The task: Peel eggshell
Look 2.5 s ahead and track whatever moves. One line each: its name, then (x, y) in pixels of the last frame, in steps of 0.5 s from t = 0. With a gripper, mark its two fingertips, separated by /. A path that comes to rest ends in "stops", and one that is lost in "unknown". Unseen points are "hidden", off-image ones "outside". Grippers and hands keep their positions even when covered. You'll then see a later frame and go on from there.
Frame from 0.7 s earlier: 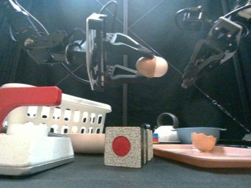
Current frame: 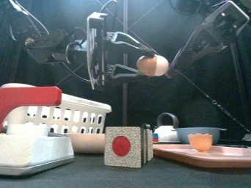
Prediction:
right gripper: (167, 75)/(169, 78) (166, 65)/(167, 70) (164, 63)/(167, 69) (163, 63)/(166, 69) stops

